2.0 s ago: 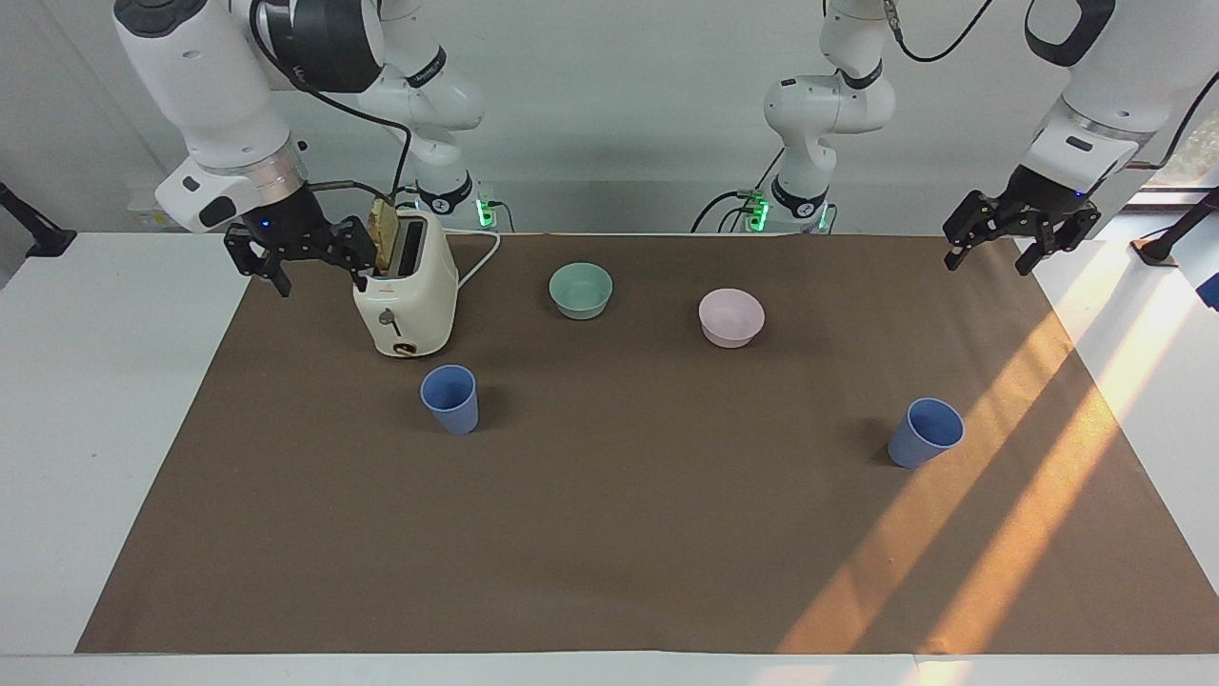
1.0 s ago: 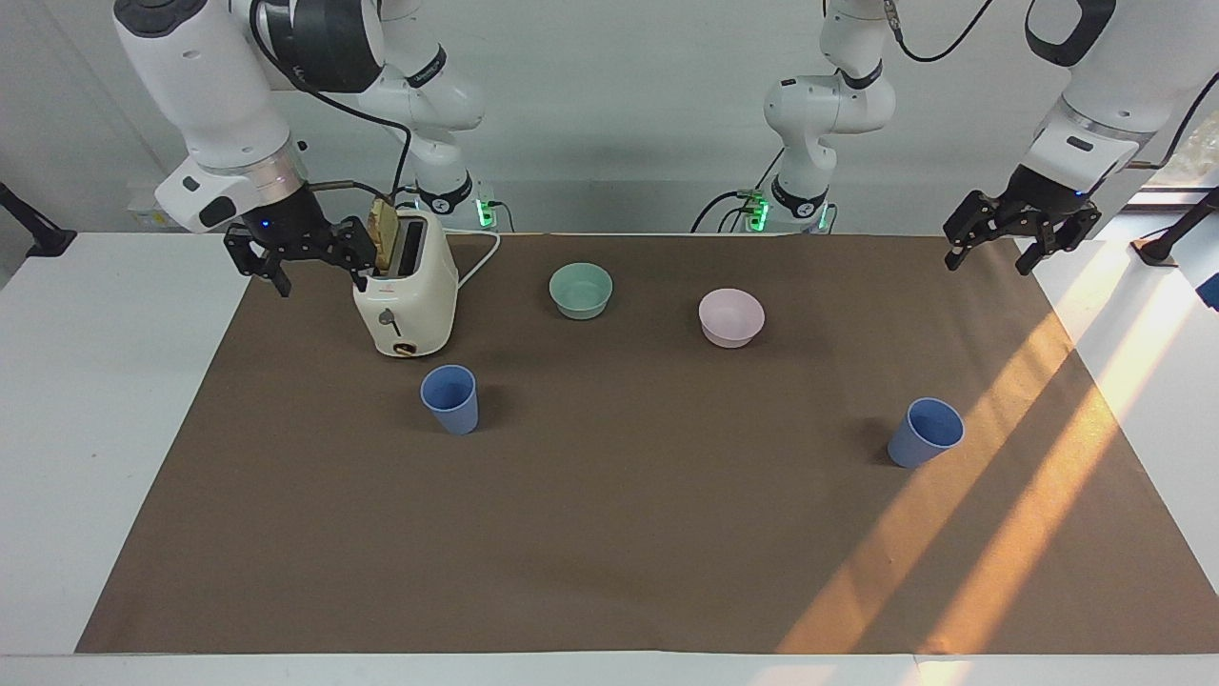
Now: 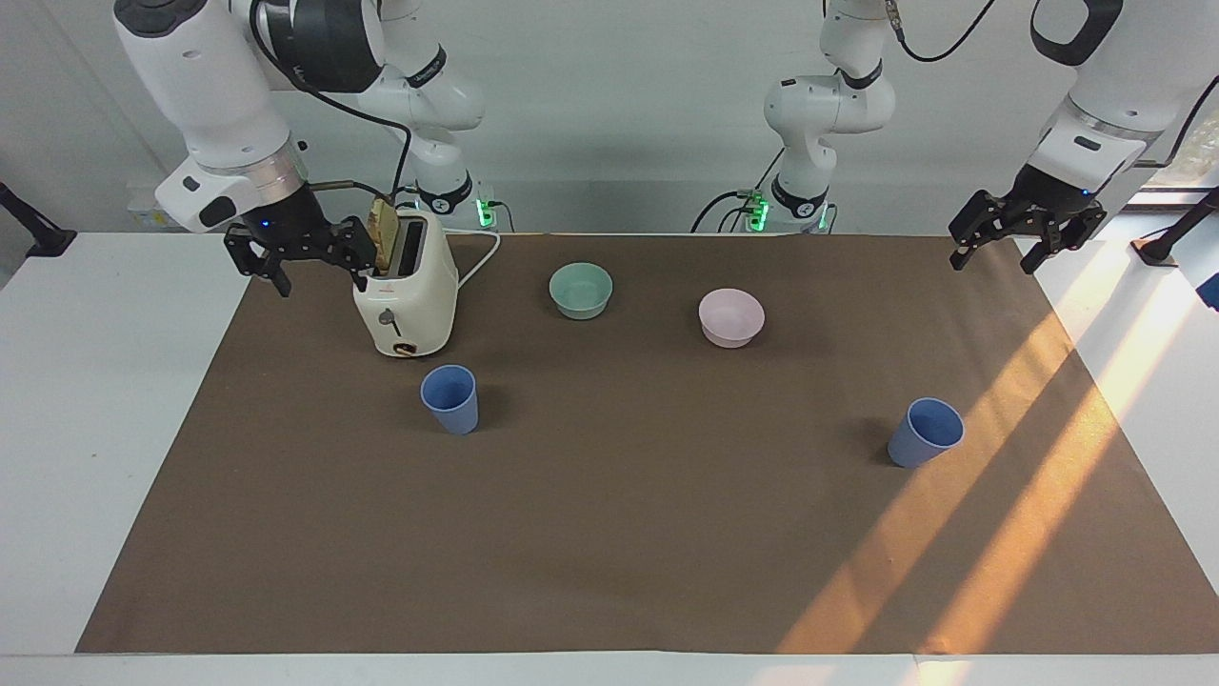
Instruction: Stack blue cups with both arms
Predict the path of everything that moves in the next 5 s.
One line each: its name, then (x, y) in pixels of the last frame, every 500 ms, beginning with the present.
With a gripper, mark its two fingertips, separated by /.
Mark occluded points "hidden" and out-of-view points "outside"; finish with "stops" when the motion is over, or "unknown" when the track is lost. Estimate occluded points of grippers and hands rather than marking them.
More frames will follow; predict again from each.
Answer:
blue cup: (926, 433) (926, 433) (926, 433) (926, 433) (926, 433) (922, 421) (809, 397) (700, 370) (667, 379) stops
robot's left gripper: (960, 265)/(1026, 268) (964, 273)/(1031, 277) (970, 346)/(1037, 351) (948, 425)/(1008, 428) (925, 438)/(963, 441) (938, 431)/(940, 431) (830, 409)/(832, 409) (712, 382)/(713, 382) (679, 382)/(703, 385) (710, 361)/(763, 366) (859, 331)/(920, 339)

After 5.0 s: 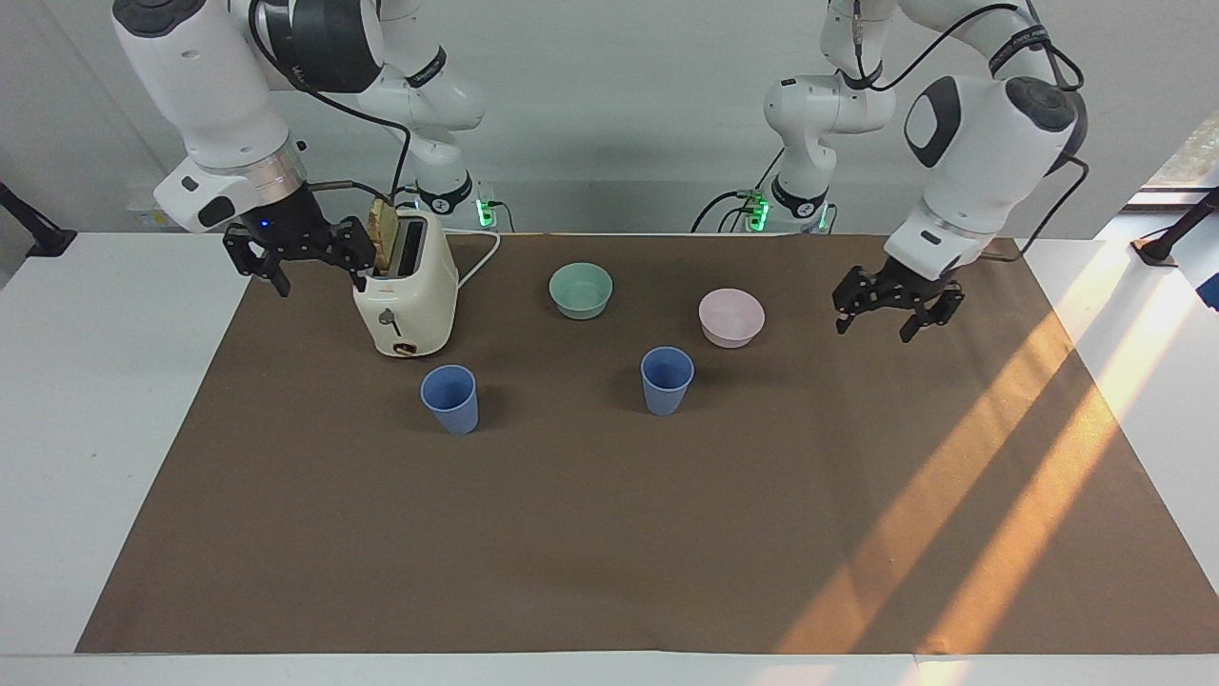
blue cup: (450, 398) (450, 398) (450, 398) (450, 398) (450, 398) (449, 399) (463, 390) (539, 341) (650, 302) (675, 326) (674, 340)
robot's left gripper: (846, 331)/(905, 339) (935, 303)/(1004, 310) (935, 301)/(1004, 308) (934, 300)/(1000, 305) (942, 288)/(1008, 290) (945, 273)/(1013, 273) (946, 268)/(1014, 269) (955, 247)/(1024, 247) stops
robot's right gripper: (289, 291)/(360, 287) (288, 288)/(359, 284) (301, 296)/(371, 291) (366, 346)/(428, 337) (388, 389)/(444, 381) (407, 401)/(442, 397) (427, 400)/(430, 399) (510, 336)/(513, 336) (621, 294)/(624, 294) (648, 320)/(651, 320) (648, 334)/(650, 334)

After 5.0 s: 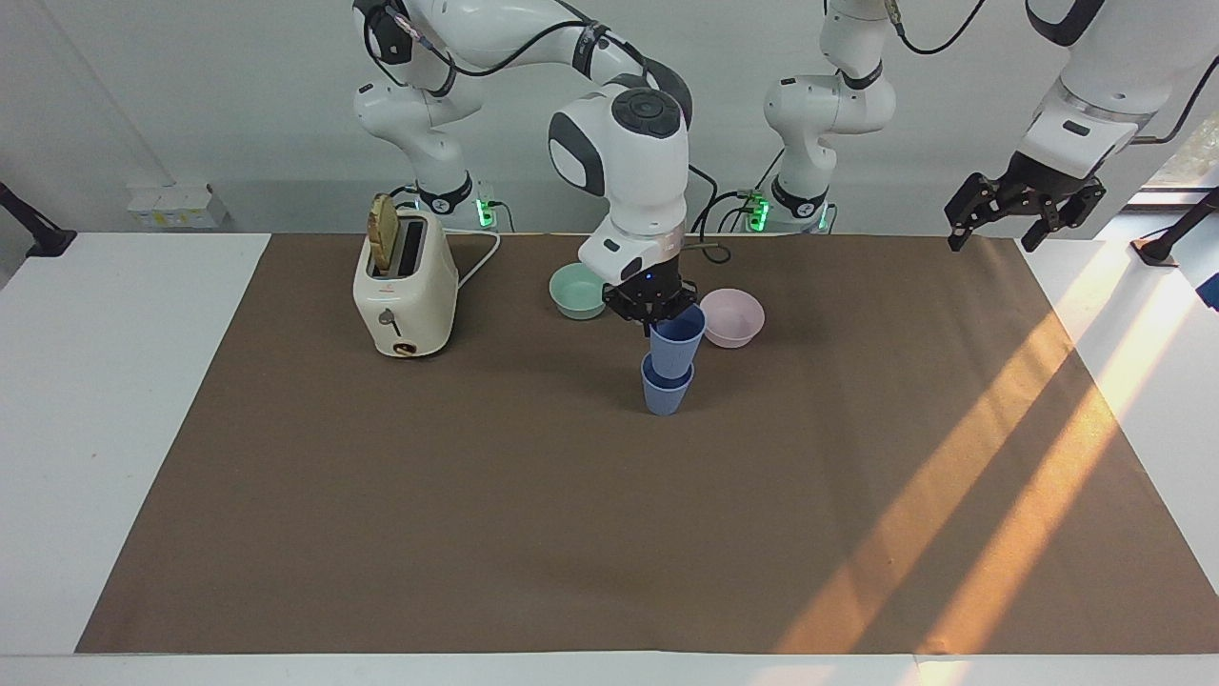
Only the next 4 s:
blue cup: (674, 339) (670, 349) (668, 365) stops
robot's right gripper: (647, 333)/(650, 333) (644, 341)/(647, 341) (627, 343)/(663, 343) (557, 314)/(618, 320) (427, 265)/(496, 269) (303, 254)/(376, 255) (303, 287)/(374, 286) stops

